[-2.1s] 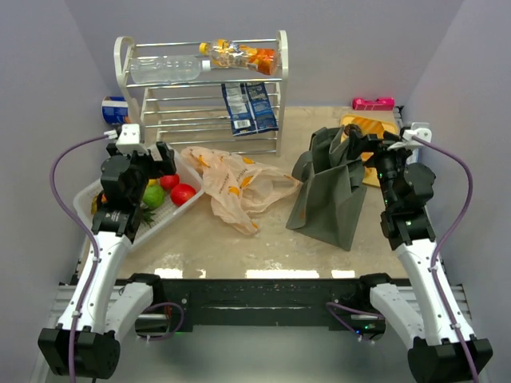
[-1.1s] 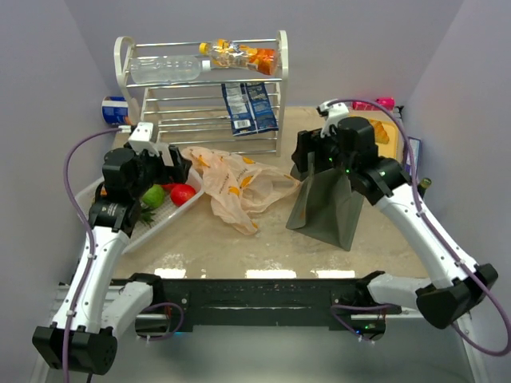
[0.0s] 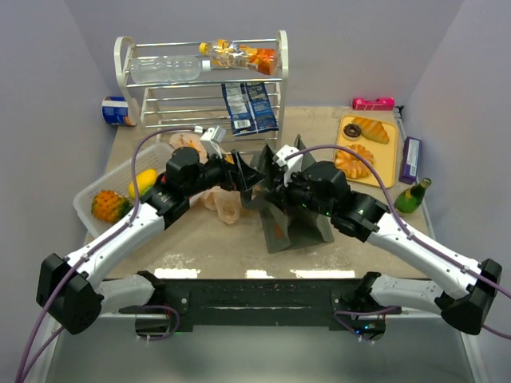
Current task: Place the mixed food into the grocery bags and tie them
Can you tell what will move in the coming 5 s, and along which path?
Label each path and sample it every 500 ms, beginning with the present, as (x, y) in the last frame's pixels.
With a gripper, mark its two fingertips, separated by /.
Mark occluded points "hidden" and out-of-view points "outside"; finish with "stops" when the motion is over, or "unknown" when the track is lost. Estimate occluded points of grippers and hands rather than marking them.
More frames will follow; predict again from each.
green fabric grocery bag: (289, 198) (286, 202) (281, 206) (266, 195) (259, 189) (258, 191) (256, 191) (259, 194) stops
peach plastic bag: (214, 177) (214, 177) (214, 177) (210, 176) (206, 174) (205, 173) (203, 170) stops
robot's left gripper: (246, 170)/(265, 175) (247, 182)/(247, 182) (240, 184)/(240, 184) (229, 174)/(229, 174) (198, 168)/(198, 168) (204, 169)/(204, 169) (207, 165)/(207, 165) (215, 166)/(215, 166) stops
robot's right gripper: (266, 196)/(266, 195) (249, 202)/(266, 185) (287, 161)/(319, 153) (301, 179)/(308, 176) (330, 159)/(332, 159) (308, 148)/(339, 139) (254, 70)/(283, 48) (245, 61)/(267, 32) (245, 73)/(263, 46) (255, 73)/(272, 45) (260, 69)/(272, 48)

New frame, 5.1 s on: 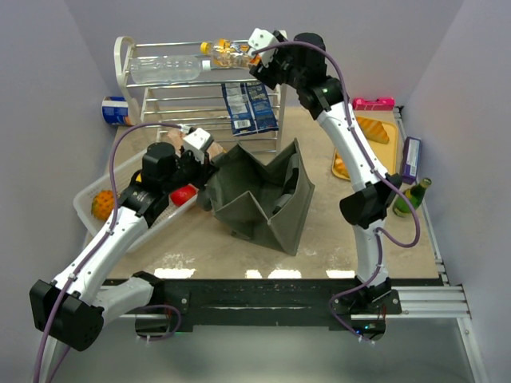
green fabric grocery bag: (262, 197) (263, 193) (262, 180) (263, 173) stops
orange drink bottle: (242, 57) (244, 56) (250, 56) (251, 57) (249, 60) (248, 59) (248, 56) (248, 55) (250, 56) (257, 62) (268, 72)
robot's left gripper: (218, 166)/(218, 166) (221, 163)/(221, 163) (222, 147)/(222, 147) (227, 137)/(227, 137) (226, 136)/(226, 136) (223, 137)/(223, 137) stops
robot's right gripper: (259, 69)/(271, 49) (258, 68)/(273, 49) (259, 55)/(277, 38) (262, 63)/(281, 50) (263, 63)/(264, 62) (250, 69)/(265, 59) (252, 78)/(274, 60) (255, 85)/(276, 66) (256, 83)/(274, 67) (261, 86)/(280, 72) (266, 85)/(287, 71)

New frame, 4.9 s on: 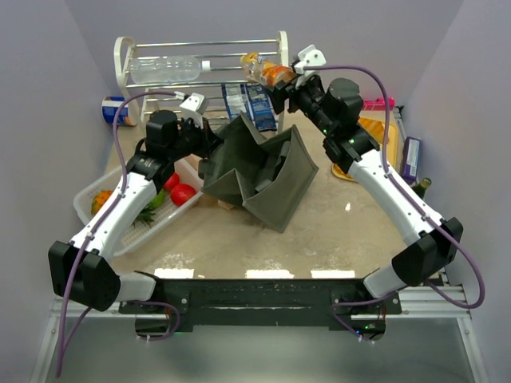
green fabric grocery bag: (261, 172) (261, 172) (262, 172) (263, 174) (263, 175) (261, 174) (259, 173) (258, 173) (255, 169) (252, 169) (251, 176)
orange drink bottle: (268, 71) (266, 79) (269, 104) (262, 113) (258, 123) (265, 153) (270, 164) (275, 164) (279, 164) (278, 170) (272, 181)
robot's left gripper: (223, 139)/(223, 139) (223, 139)/(223, 139) (224, 138)/(224, 138) (226, 139)/(226, 139) (228, 140)/(228, 140) (228, 141)/(228, 141) (229, 143)/(229, 143) (229, 143)/(229, 143) (216, 137)/(216, 137) (202, 145)/(202, 145) (172, 104)/(203, 120)
robot's right gripper: (266, 85)/(287, 71) (262, 88)/(283, 72) (259, 107)/(279, 87) (247, 111)/(266, 90) (231, 103)/(250, 80) (237, 136)/(255, 118) (247, 158)/(272, 138) (287, 143)/(318, 134) (305, 148)/(306, 148) (319, 150)/(319, 149) (295, 150)/(323, 141)

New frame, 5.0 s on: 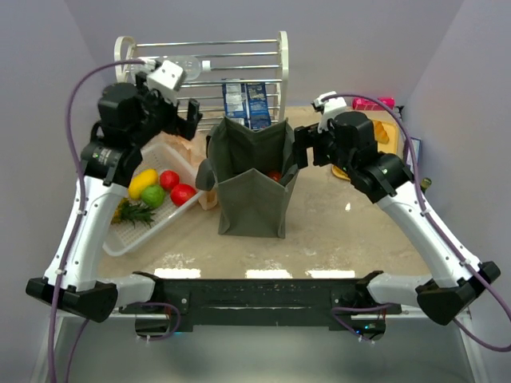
clear water bottle: (168, 69) (168, 69) (168, 69) (168, 69) (168, 69) (168, 64) (168, 60) hidden (216, 117) (255, 150) hidden
robot's left gripper: (169, 96)/(200, 113) (176, 39)/(202, 70) (198, 47)/(213, 74) (204, 54)/(213, 75) (205, 57)/(210, 68) (209, 51)/(214, 61) (186, 14)/(196, 23) (164, 7)/(179, 13) (227, 78)/(238, 86) (255, 126)/(263, 132) (223, 120)/(251, 138)
robot's right gripper: (295, 150)/(323, 140) (289, 152)/(315, 140) (287, 155)/(313, 141) (288, 158)/(313, 144) (287, 160)/(311, 146) (288, 161)/(312, 148) (287, 162)/(311, 149) (286, 162)/(310, 150) (289, 160)/(314, 148) (290, 164)/(315, 152) (289, 164)/(315, 153)

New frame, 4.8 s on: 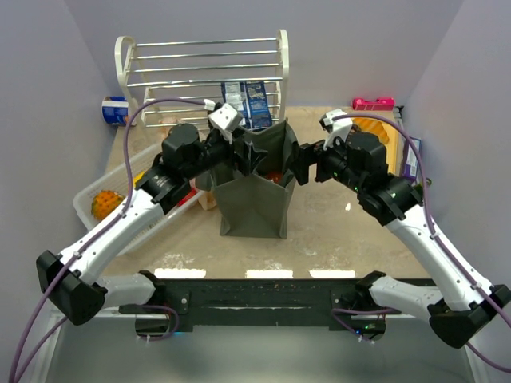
green fabric grocery bag: (251, 178) (254, 179) (256, 180) (284, 177) (292, 174) (291, 174) stops
orange drink bottle: (271, 182) (271, 182) (271, 182) hidden hidden hidden hidden (299, 176) (299, 176) hidden (299, 176)
clear water bottle: hidden (260, 179) (262, 180) (288, 177) (291, 176) (291, 176) (291, 176) (291, 176) (291, 176) hidden (291, 176)
blue snack packet: (247, 105) (247, 105) (247, 105) (246, 106) (246, 106) (246, 106) (241, 109) (216, 126) (204, 141) (211, 146) (222, 133)
robot's left gripper: (244, 131)/(266, 151) (185, 132)/(215, 143) (221, 156)/(221, 156) (221, 141)/(242, 152) (206, 125)/(226, 125) (225, 132)/(239, 129) (237, 127)/(237, 127) (222, 124)/(222, 124) (204, 129)/(204, 129) (217, 141)/(217, 141) (224, 136)/(228, 145)
robot's right gripper: (290, 164)/(316, 153) (286, 164)/(311, 155) (305, 156)/(306, 156) (349, 156)/(349, 156) (355, 156)/(356, 156) (351, 155)/(352, 155) (348, 155)/(352, 155) (329, 146)/(362, 140) (298, 137)/(325, 112) (225, 171)/(236, 134) (225, 151)/(225, 150)

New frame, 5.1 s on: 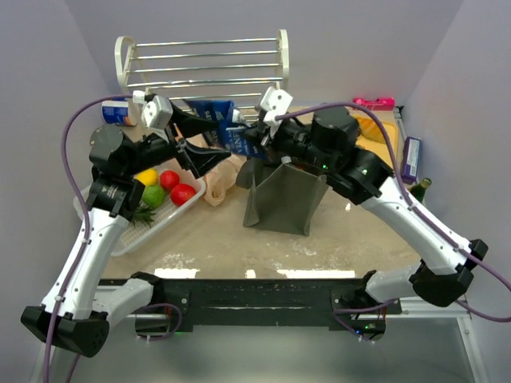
green fabric grocery bag: (287, 173) (287, 173) (287, 173) (285, 174) (285, 173) (295, 173) (310, 174) (322, 156) (319, 145) (317, 136) (315, 130)
orange drink bottle: (299, 176) (299, 176) (299, 176) hidden hidden hidden (334, 177) (343, 162) (339, 155) hidden hidden
clear water bottle: (291, 176) (291, 176) (291, 176) hidden hidden hidden (315, 176) (329, 163) (326, 156) hidden hidden
blue snack packet: (226, 128) (301, 123) (298, 147) (288, 165) (287, 170) (300, 174) (320, 177) (332, 163) (327, 154) hidden hidden
robot's left gripper: (216, 123)/(230, 150) (204, 121)/(226, 141) (204, 127)/(226, 145) (219, 133)/(239, 149) (230, 131)/(253, 145) (258, 152)/(259, 152) (296, 140)/(296, 140) (306, 117)/(306, 117) (301, 109)/(301, 109) (302, 101)/(302, 101) (293, 91)/(294, 92)
robot's right gripper: (240, 130)/(241, 129) (312, 125)/(313, 124) (311, 146)/(312, 145) (283, 162)/(296, 143) (315, 139)/(348, 123) (334, 157)/(341, 155) (356, 148)/(356, 148) (363, 134)/(363, 134) (350, 117)/(351, 117) (350, 104)/(350, 104) (346, 97)/(347, 98)

